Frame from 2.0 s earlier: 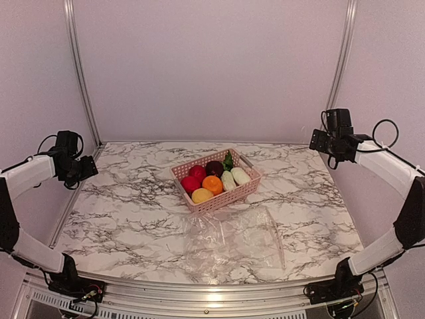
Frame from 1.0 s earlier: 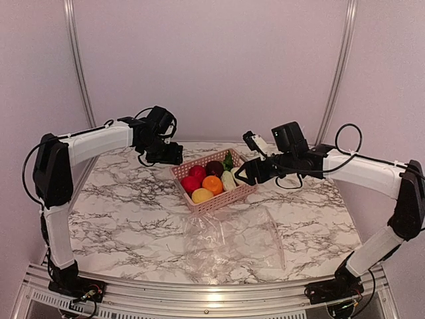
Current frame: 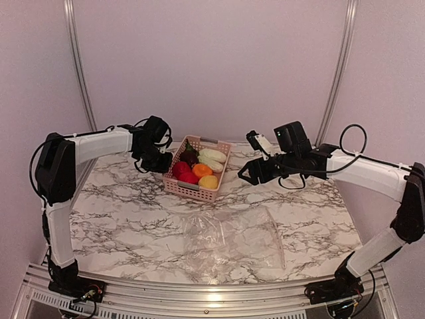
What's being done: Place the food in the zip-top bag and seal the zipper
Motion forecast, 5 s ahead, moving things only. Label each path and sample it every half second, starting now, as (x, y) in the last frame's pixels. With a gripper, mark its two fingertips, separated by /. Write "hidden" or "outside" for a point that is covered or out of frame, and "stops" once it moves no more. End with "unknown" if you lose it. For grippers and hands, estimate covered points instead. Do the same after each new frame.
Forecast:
pink plastic basket: (197, 169) (172, 178) (170, 185) (177, 187) (180, 188) stops
clear zip-top bag: (232, 241) (232, 241) (232, 241) (233, 241) (234, 241) (233, 241) (233, 241) (238, 235) (270, 174) (287, 180) (284, 211)
red tomato: (188, 179) (164, 193) (163, 202) (169, 203) stops
yellow lemon: (209, 183) (186, 196) (185, 203) (191, 204) stops
red apple: (181, 170) (155, 182) (154, 191) (160, 193) stops
orange fruit: (202, 172) (177, 183) (176, 191) (183, 192) (186, 193) stops
dark purple fruit: (189, 158) (161, 169) (159, 178) (166, 179) (169, 179) stops
white radish with green leaves: (211, 155) (183, 162) (182, 168) (189, 170) (192, 170) stops
white radish with green leaves: (207, 162) (181, 171) (180, 178) (187, 179) (190, 180) stops
robot's left gripper: (166, 171)/(166, 171) (131, 192)/(131, 192) (129, 204)/(130, 204) (145, 198)/(150, 198) (126, 172)/(148, 171) (141, 159)/(160, 156) (155, 163)/(174, 161) (160, 161)/(179, 160) (166, 157)/(185, 155) (172, 157)/(191, 156) (174, 166)/(191, 164)
robot's right gripper: (239, 175)/(252, 170) (239, 187)/(251, 183) (251, 204)/(265, 201) (269, 226)/(281, 225) (268, 235)/(278, 235) (278, 214)/(280, 214) (277, 231)/(283, 231) (278, 228)/(278, 228) (310, 151)/(310, 151) (260, 191)/(265, 188) (254, 197)/(259, 194)

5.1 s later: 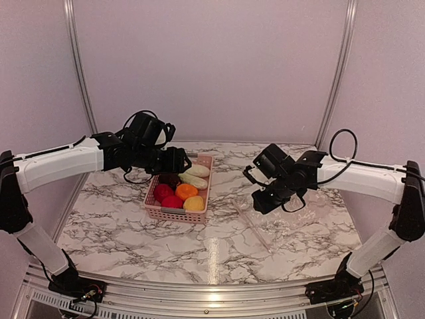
clear zip-top bag: (284, 216) (284, 216) (284, 216) (283, 205) (260, 170) (251, 169) (248, 166) stops
robot's left gripper: (173, 167)/(191, 165) (172, 170)/(189, 168) (171, 171)/(188, 169) (175, 162)/(193, 160) (206, 151)/(222, 146) (210, 156)/(225, 150) (211, 159)/(221, 155) (214, 164)/(228, 158) (214, 162)/(218, 161) (220, 160)/(220, 159) (222, 156)/(223, 155)
robot's right gripper: (255, 207)/(260, 204) (251, 224)/(254, 222) (252, 227)/(254, 225) (252, 208)/(252, 208) (241, 166)/(241, 166) (228, 163)/(228, 163) (229, 159)/(229, 159) (227, 160)/(227, 160) (231, 158)/(231, 158) (230, 160)/(237, 159) (222, 164)/(236, 162)

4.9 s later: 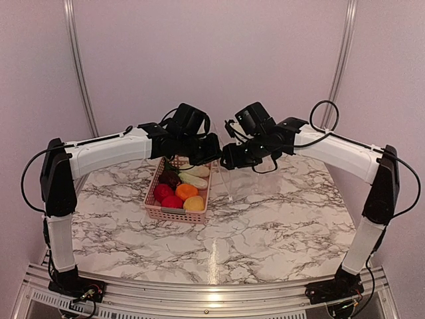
clear zip-top bag: (247, 166) (249, 163) (248, 161) (252, 153) (281, 140) (290, 165) (283, 178) (281, 178) stops
robot's left gripper: (222, 156)/(223, 155) (220, 157)/(222, 156) (219, 158)/(221, 157) (217, 159)/(227, 155) (203, 150)/(220, 147) (168, 173)/(192, 172) (160, 176)/(186, 177) (151, 178)/(176, 183) (161, 196)/(183, 200) (164, 200)/(183, 204) (162, 201)/(183, 205)
robot's right gripper: (222, 163)/(235, 161) (241, 155)/(241, 155) (241, 148)/(241, 148) (263, 136)/(263, 136) (290, 133)/(290, 133) (290, 140)/(290, 140) (266, 172)/(266, 172) (263, 172)/(263, 172) stops

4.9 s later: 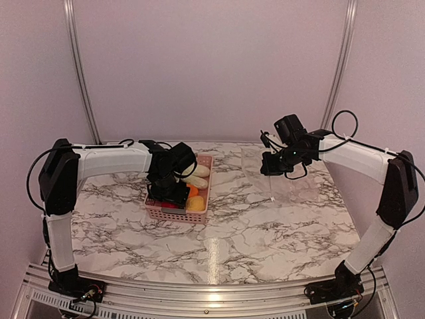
clear zip-top bag: (279, 178) (278, 177) (275, 167) (267, 163) (263, 165) (259, 166) (262, 165) (249, 165) (267, 139) (262, 153) (258, 160)
red tomato: (172, 203) (173, 200) (183, 176) (202, 147) (218, 149) (230, 154) (229, 158) (251, 177) (275, 159) (279, 167) (278, 172)
robot's left gripper: (163, 200)/(183, 205) (164, 200)/(183, 205) (171, 176)/(191, 178) (192, 146)/(209, 143) (218, 135)/(232, 129) (222, 154)/(237, 150) (220, 159)/(236, 154) (214, 142)/(237, 135) (194, 142)/(217, 137) (174, 185)/(197, 186) (176, 197)/(197, 197)
robot's right gripper: (261, 171)/(261, 171) (261, 172)/(261, 172) (262, 161)/(262, 161) (255, 154)/(255, 154) (247, 157)/(247, 157) (244, 156)/(244, 156) (240, 150)/(240, 150) (241, 145)/(241, 145) (279, 114)/(279, 114) (255, 158)/(255, 158) (252, 154)/(252, 154)

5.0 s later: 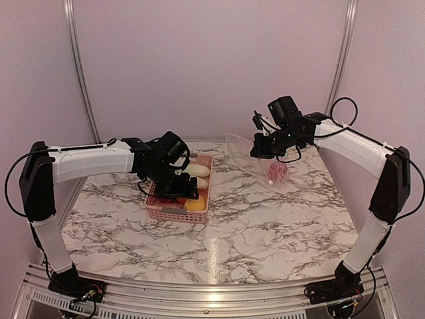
clear zip-top bag: (258, 160) (257, 160) (256, 161) (256, 160) (255, 160) (250, 161) (253, 164) (251, 165) (258, 153) (273, 141) (257, 161)
red tomato: (278, 172) (278, 172) (278, 172) (278, 172) (277, 172) (269, 173) (269, 182) (268, 187) (269, 187) (282, 169) (276, 173)
yellow lemon: (195, 204) (195, 204) (194, 203) (193, 193) (207, 151) (229, 135) (233, 142) (251, 175) (258, 175) (273, 160) (262, 174)
robot's left gripper: (177, 198)/(198, 198) (181, 206)/(202, 205) (186, 203)/(202, 202) (183, 192)/(198, 191) (196, 147)/(210, 142) (220, 133)/(230, 125) (225, 145)/(236, 136) (227, 139)/(247, 126) (202, 127)/(223, 115) (166, 159)/(191, 154) (160, 175)/(181, 175)
robot's right gripper: (252, 154)/(252, 154) (251, 154)/(251, 154) (250, 156)/(250, 156) (249, 154)/(249, 154) (246, 154)/(246, 154) (242, 147)/(242, 147) (249, 137)/(249, 137) (247, 135)/(247, 135) (262, 131)/(262, 131) (279, 125)/(279, 125) (259, 153)/(259, 153)

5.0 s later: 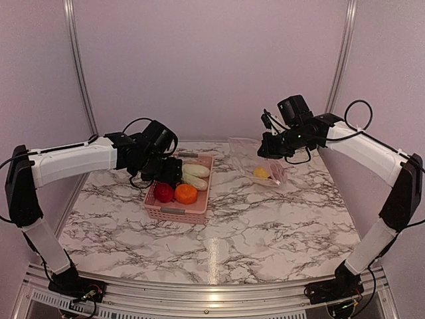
red apple: (164, 193) (164, 193) (164, 193) (165, 192) (166, 194) (169, 177) (188, 146) (224, 137) (231, 147) (239, 161) (257, 173)
dark purple fruit: (170, 178) hidden hidden hidden hidden (169, 185) stops
robot's left gripper: (160, 175)/(181, 175) (158, 183)/(176, 187) (155, 185)/(175, 192) (156, 186)/(174, 193) (157, 188)/(174, 196) (160, 176)/(178, 181) (184, 136)/(204, 135) (223, 134)/(239, 129) (227, 151)/(244, 145) (224, 154)/(247, 143) (223, 135)/(246, 124)
robot's right gripper: (259, 153)/(259, 153) (258, 154)/(258, 154) (259, 158)/(259, 158) (260, 158)/(260, 158) (259, 158)/(259, 158) (259, 158)/(259, 158) (255, 155)/(255, 155) (251, 149)/(251, 149) (249, 146)/(249, 146) (248, 148)/(248, 148) (253, 144)/(253, 144)

